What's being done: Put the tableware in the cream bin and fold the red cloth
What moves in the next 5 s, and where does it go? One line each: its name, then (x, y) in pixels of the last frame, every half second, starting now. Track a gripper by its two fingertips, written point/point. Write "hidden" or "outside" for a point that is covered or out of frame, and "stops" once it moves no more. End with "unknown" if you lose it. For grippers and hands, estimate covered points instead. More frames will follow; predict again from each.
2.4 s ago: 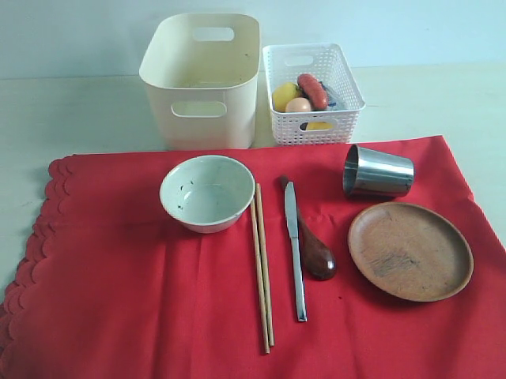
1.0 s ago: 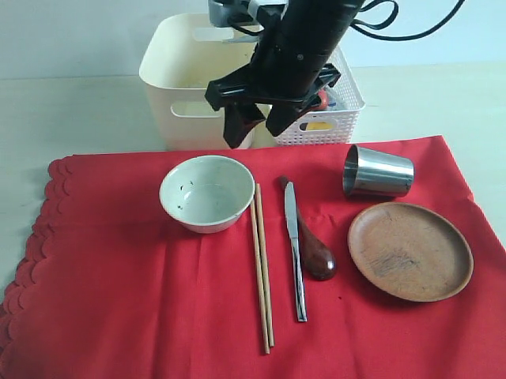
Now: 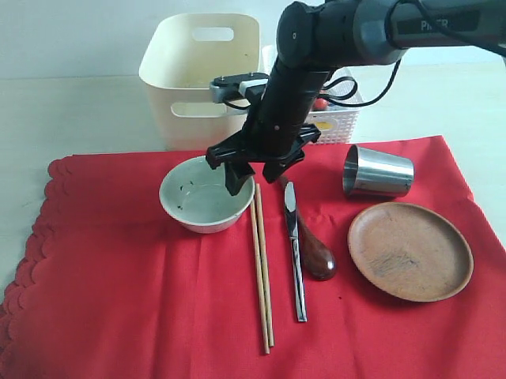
white ceramic bowl: (207, 193) (207, 193) (211, 194) (213, 186) (211, 148) (201, 38) (191, 12) (190, 19) (195, 44) (199, 60) (211, 94)
robot's right gripper: (230, 195)/(265, 185) (228, 192)/(263, 183) (234, 199)/(259, 193) (243, 198)/(246, 198) (242, 159)/(244, 158) (244, 40)/(248, 40) outside (234, 21)/(236, 21) (231, 53)/(234, 52) (233, 56)/(237, 56) (226, 59)/(251, 54)

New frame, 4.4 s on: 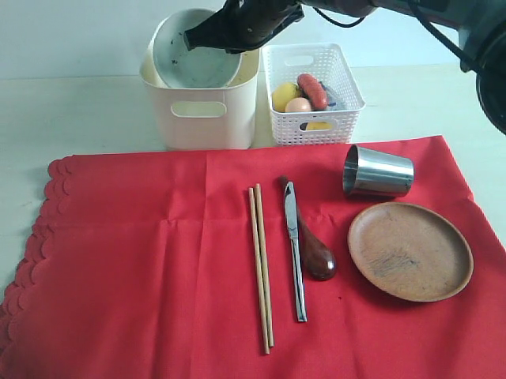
white ceramic bowl: (196, 51) (211, 93) (210, 97) stops
steel cup: (378, 171) (378, 171) (378, 171) (378, 171) (378, 171) (378, 171) (378, 171) (378, 171) (378, 171) (381, 171) (386, 160)
robot's right gripper: (233, 56)/(235, 56) (226, 57)/(249, 52) (242, 45)/(269, 39) (270, 48)/(299, 41) (323, 67)/(352, 53) (347, 138)/(374, 123) (280, 199)/(305, 190) (296, 199)/(319, 188) (338, 166)/(371, 145) (334, 163)/(367, 144) (378, 152)/(382, 150)

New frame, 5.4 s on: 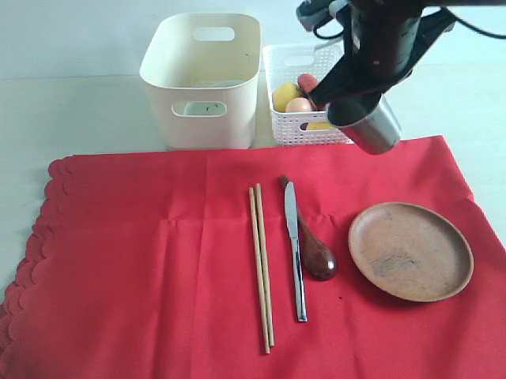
steel cup: (364, 122) (330, 90) (295, 58) (239, 28) (214, 44) (206, 62) (201, 79) (198, 89) stops
robot's right gripper: (369, 106)/(373, 104) (365, 66)/(370, 64) (316, 54)/(321, 53) (253, 11)/(258, 11) (230, 32)/(234, 32) (240, 58)/(244, 57) (233, 56)/(269, 50) (267, 38)/(309, 28) (293, 65)/(338, 54) (288, 146)/(330, 136) (290, 205)/(327, 193)

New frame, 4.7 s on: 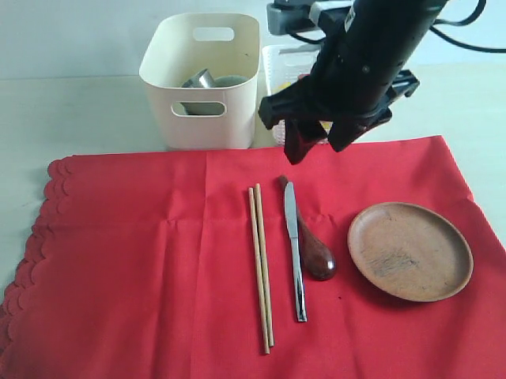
pair of wooden chopsticks: (262, 268) (262, 268) (262, 268) (262, 268) (262, 268) (262, 268) (261, 249) (247, 209) (202, 88) (189, 0) (196, 4)
robot's right gripper: (286, 172)/(327, 162) (267, 223)/(303, 207) (242, 280)/(276, 258) (241, 269)/(273, 249) (242, 270)/(273, 250) (241, 275)/(271, 258) (253, 264)/(263, 259) (240, 224)/(251, 218) (181, 101)/(194, 97) outside outside

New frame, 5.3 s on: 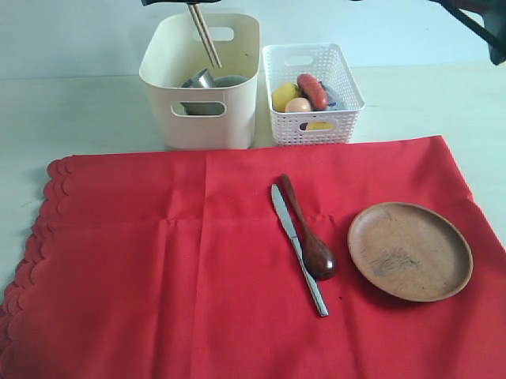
pair of wooden chopsticks: (197, 13) (208, 37) (212, 55) (221, 77) stops
robot's right gripper: outside (200, 21)/(211, 19) (209, 59)/(223, 57) (208, 35)/(240, 30) (257, 35)/(293, 27) (347, 62)/(389, 46) (413, 168)/(454, 156) (468, 168)/(496, 170) (443, 192)/(466, 198) (427, 220)/(456, 228) (409, 237)/(435, 245)

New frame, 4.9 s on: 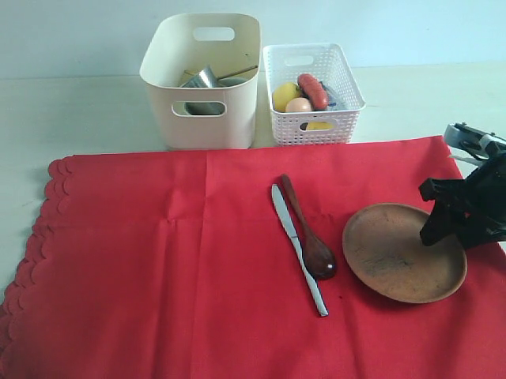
round wooden plate: (405, 253) (386, 252) (394, 251) (392, 225) (372, 158) (320, 67) (251, 24) (229, 18) (210, 36) (208, 72) (210, 88)
steel table knife: (298, 249) (284, 249) stops
dark wooden spoon: (309, 235) (294, 235) stops
red scalloped cloth: (258, 265) (246, 265) stops
robot's right gripper: (409, 236)/(436, 244) (407, 245)/(420, 250) (422, 237)/(431, 239) (428, 205)/(433, 206) (412, 154)/(416, 156) (373, 63)/(378, 66) (294, 12)/(299, 15) (275, 15)/(279, 18) (257, 41)/(260, 45) (242, 34)/(258, 52) (245, 30)/(269, 48)

